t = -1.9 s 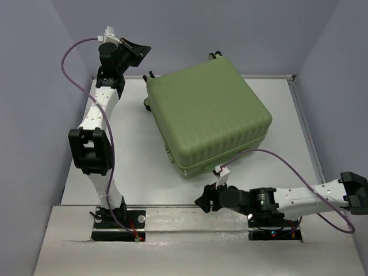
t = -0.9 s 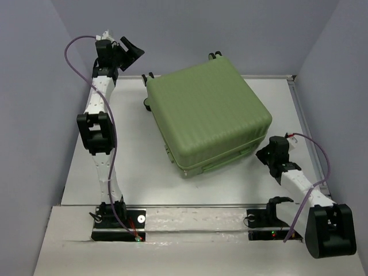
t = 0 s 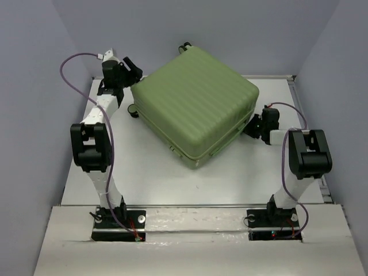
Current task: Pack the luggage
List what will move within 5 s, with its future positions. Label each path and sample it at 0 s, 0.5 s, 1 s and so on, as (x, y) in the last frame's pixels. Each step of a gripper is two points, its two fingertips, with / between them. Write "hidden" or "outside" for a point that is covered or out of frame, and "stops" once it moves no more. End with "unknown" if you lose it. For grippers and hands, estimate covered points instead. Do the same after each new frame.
green hard-shell suitcase: (194, 106) (181, 105) (176, 104) (176, 104) (176, 104) (176, 103) (177, 102) (178, 101) stops
robot's left gripper: (131, 78)/(142, 71) (109, 102)/(122, 89) (103, 93)/(120, 83) (163, 141)/(169, 140) (167, 147)/(176, 146) (172, 146)/(180, 145) (175, 143)/(182, 142) (184, 145)/(189, 145) (184, 147)/(189, 146) (184, 148)/(189, 148) (179, 149)/(188, 149)
robot's right gripper: (239, 128)/(240, 128) (229, 108)/(238, 114) (233, 122)/(234, 122) (207, 155)/(212, 150) (200, 159)/(207, 154) (204, 156)/(205, 156) (198, 160)/(198, 160) (202, 165)/(214, 162) (212, 153)/(223, 150) (209, 152)/(215, 149) (213, 152)/(214, 151)

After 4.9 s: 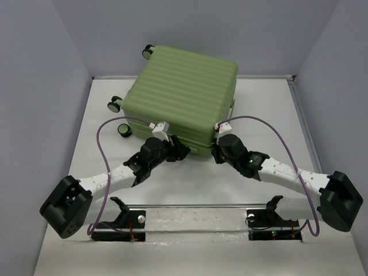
green hard-shell suitcase: (180, 101) (183, 98) (185, 99) (185, 101) (185, 101) (185, 101) (185, 101) (183, 101) (183, 100) (186, 100) (187, 101)
robot's left gripper: (180, 149)/(190, 148) (187, 149)/(190, 149) (180, 148)/(191, 148) (125, 102)/(139, 93) (118, 107)/(128, 94) (119, 103)/(126, 90) (120, 101)/(124, 91) (118, 102)/(121, 93) (138, 123)/(138, 123) (133, 127)/(143, 120) (121, 123)/(129, 109)
robot's right gripper: (213, 151)/(214, 150) (200, 158)/(201, 158) (190, 155)/(192, 155) (194, 159)/(195, 159) (193, 160)/(194, 159) (193, 160)/(194, 160) (193, 161)/(194, 160) (194, 158)/(195, 157) (211, 144)/(212, 144) (219, 147)/(220, 147) (220, 148)/(221, 148)

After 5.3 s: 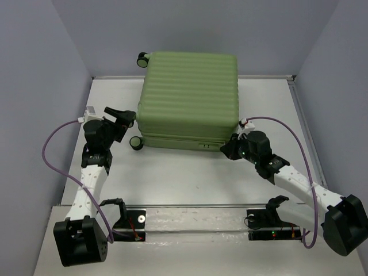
green hard-shell suitcase: (189, 101) (189, 101) (189, 101) (189, 101) (189, 101) (188, 101) (187, 102) (186, 105) (188, 105) (194, 106) (204, 108)
robot's left gripper: (127, 125)/(134, 112) (127, 129)/(135, 116) (127, 130)/(136, 118) (128, 123)/(136, 109) (128, 118)/(132, 103) (128, 113)/(130, 105) (124, 112)/(125, 103) (124, 117)/(127, 109) (128, 124)/(134, 116) (137, 128)/(143, 122) (160, 136)/(168, 134)
robot's right gripper: (220, 148)/(221, 148) (220, 148)/(221, 148) (220, 149)/(221, 148) (220, 149)/(221, 149) (220, 150)/(221, 149) (220, 150)/(221, 150) (205, 148)/(206, 148) (173, 150)/(174, 150) (150, 155)/(151, 154) (147, 176)/(159, 163) (232, 133)/(250, 135)

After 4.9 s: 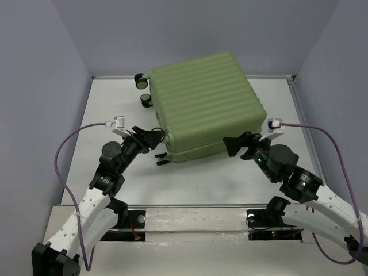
green hard-shell suitcase: (204, 108) (205, 109) (197, 99) (196, 98) (196, 98) (196, 98) (196, 98) (198, 98) stops
robot's left gripper: (156, 133)/(163, 131) (172, 144)/(181, 145) (192, 160)/(192, 160) (181, 148)/(188, 150) (173, 141)/(190, 146) (183, 142)/(197, 148) (186, 145)/(196, 150) (194, 146)/(202, 148) (205, 145)/(214, 147) (153, 108)/(173, 109) (118, 110)/(138, 109)
robot's right gripper: (224, 136)/(242, 136) (264, 119)/(280, 129) (234, 113)/(246, 117) (221, 136)/(221, 136) (210, 150)/(216, 146) (206, 149)/(211, 145) (206, 148)/(206, 148) (202, 155)/(202, 155) (195, 148)/(195, 148) (200, 155)/(200, 155) (197, 157)/(197, 157)

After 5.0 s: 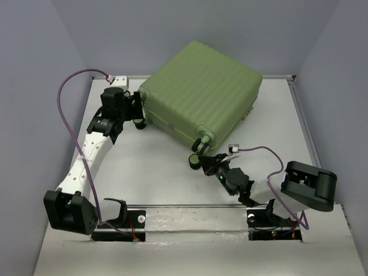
green hard-shell suitcase: (201, 97) (200, 98) (205, 99) (211, 100) (211, 100) (210, 99) (213, 98) (220, 96) stops
robot's left gripper: (118, 110)/(138, 109) (124, 101)/(143, 103) (128, 102)/(143, 104) (139, 110)/(154, 113) (181, 138)/(181, 138) (207, 148)/(217, 160) (230, 144)/(240, 149) (248, 142)/(262, 146) (158, 92)/(177, 96) (145, 123)/(163, 126) (149, 115)/(167, 118)
robot's right gripper: (197, 157)/(197, 157) (195, 158)/(195, 158) (194, 158)/(194, 158) (206, 156)/(206, 156) (210, 151)/(210, 151) (212, 152)/(212, 152) (219, 155)/(219, 155) (214, 147)/(214, 147) (207, 150)/(207, 150) stops

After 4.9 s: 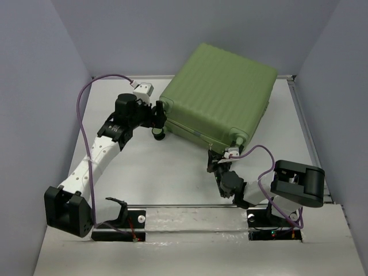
green hard-shell suitcase: (219, 98) (219, 98) (221, 97) (228, 107) (223, 109) (227, 111) (228, 112) (227, 112) (229, 112) stops
robot's left gripper: (148, 114)/(166, 118) (153, 113)/(166, 116) (164, 117)/(173, 120) (183, 138)/(192, 138) (178, 140)/(186, 138) (188, 147)/(193, 145) (189, 147)/(197, 145) (186, 144)/(193, 140) (172, 144)/(182, 142) (164, 158)/(174, 158) (178, 147)/(185, 149)
robot's right gripper: (207, 151)/(207, 151) (207, 151)/(207, 151) (215, 145)/(215, 145) (177, 148)/(177, 148) (163, 149)/(165, 148) (183, 167)/(195, 160) (178, 158)/(194, 149) (175, 147)/(189, 141) (178, 144)/(189, 140) (181, 146)/(192, 141) (181, 146)/(192, 141)

